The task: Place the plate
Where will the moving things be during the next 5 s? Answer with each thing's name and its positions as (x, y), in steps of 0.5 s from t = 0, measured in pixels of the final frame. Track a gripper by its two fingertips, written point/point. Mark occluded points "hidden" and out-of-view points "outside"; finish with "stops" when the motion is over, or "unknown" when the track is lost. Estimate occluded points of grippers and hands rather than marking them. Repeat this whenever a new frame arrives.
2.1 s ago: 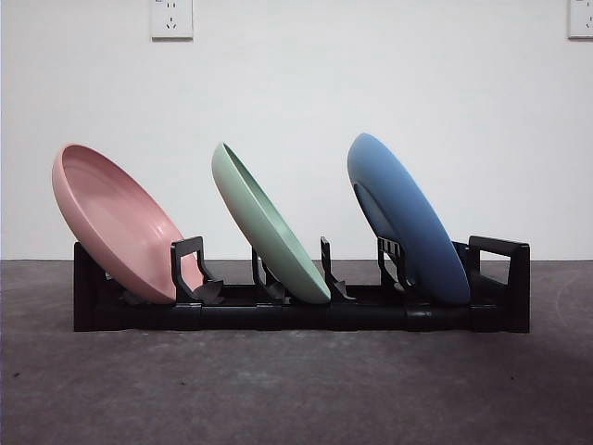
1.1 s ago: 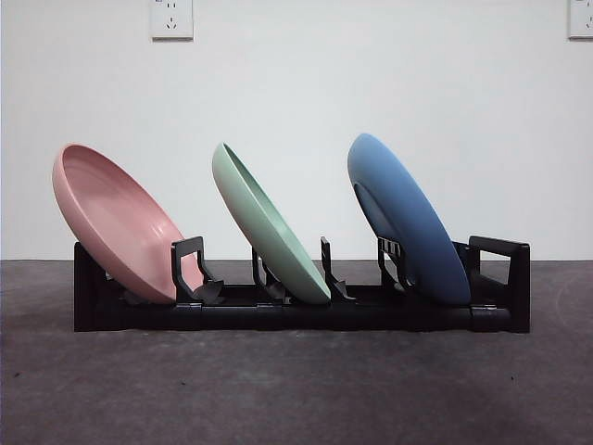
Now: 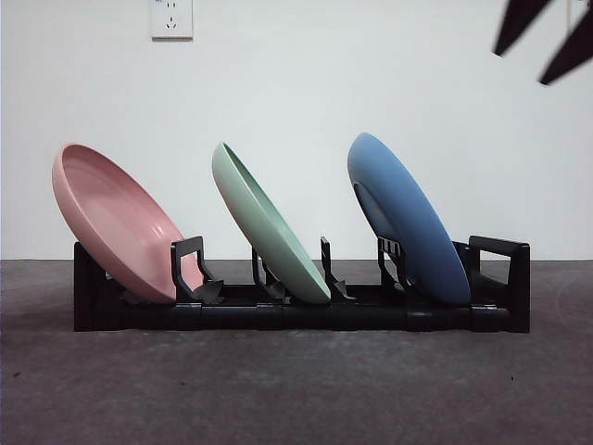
blue plate: (409, 219) (409, 219) (409, 220) (389, 180) (417, 114) (463, 42) (368, 102) (302, 332) (310, 364) (304, 374) (304, 375)
right gripper: (498, 54)/(543, 83) (377, 91)/(419, 111) (354, 140)/(379, 144) (339, 116)/(352, 114) outside outside (375, 96)/(383, 84) (307, 377)/(323, 354) (279, 369)/(337, 351) (141, 45)/(215, 82) (444, 46)/(495, 67)

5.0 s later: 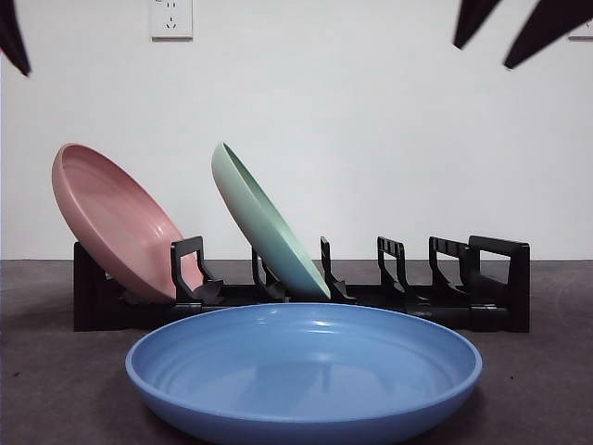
pink plate: (128, 224) (128, 224) (124, 215) (101, 167) (68, 118) (58, 101) (63, 97) (124, 175) (183, 239) (265, 332) (299, 357)
left gripper: (0, 85)/(27, 75) (52, 128)/(94, 121) (60, 150)/(82, 153) (40, 106)/(49, 111) (0, 60)/(2, 64) outside outside outside (41, 204)/(59, 201) (115, 288)/(132, 288) (82, 341)/(161, 318)
right gripper: (458, 47)/(508, 67) (471, 53)/(521, 72) (471, 53)/(521, 72) (473, 54)/(522, 72) (479, 58)/(528, 72) (476, 55)/(524, 68) (475, 53)/(522, 67) stops

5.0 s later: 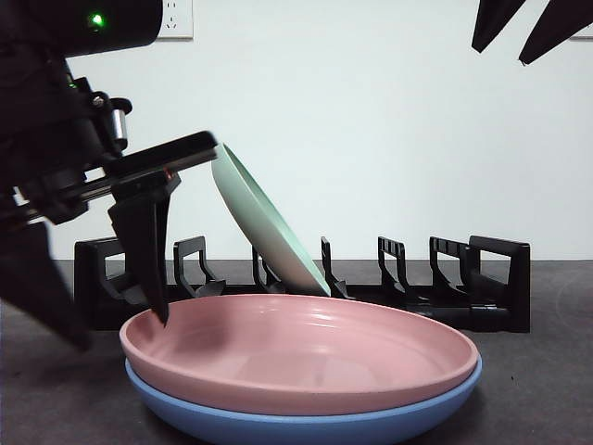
green plate: (270, 224) (270, 224) (270, 224) (270, 224) (270, 225) (269, 206) (263, 94) (309, 24) (349, 60) (308, 196) (303, 330)
left gripper: (85, 349)/(165, 324) (2, 178)/(70, 168) outside outside outside outside outside outside outside outside outside
right gripper: (476, 50)/(524, 64) (483, 55)/(530, 68) (417, 22)/(461, 51) (265, 50)/(311, 78) (202, 135)/(245, 150) (208, 148)/(222, 143) (208, 39)/(220, 34) outside outside (326, 204)/(331, 185) (288, 302)/(301, 276)

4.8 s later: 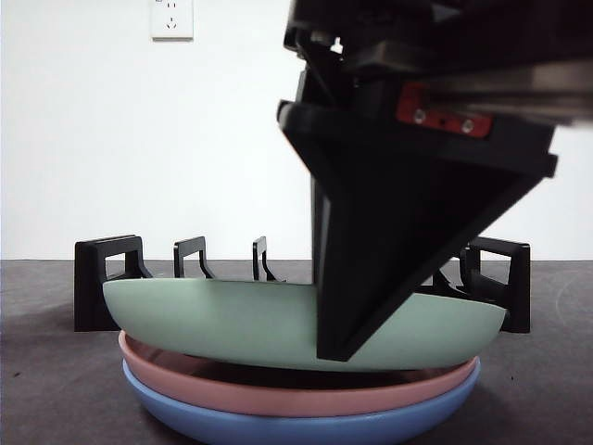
green plate: (304, 324) (302, 339) stops
right gripper: (332, 359)/(326, 332) (220, 206)/(264, 180) (448, 104)/(486, 107) (488, 86)/(495, 87) (487, 83)/(494, 85) (487, 83)/(494, 85) (485, 81)/(491, 83) (488, 82)/(495, 83) outside outside outside

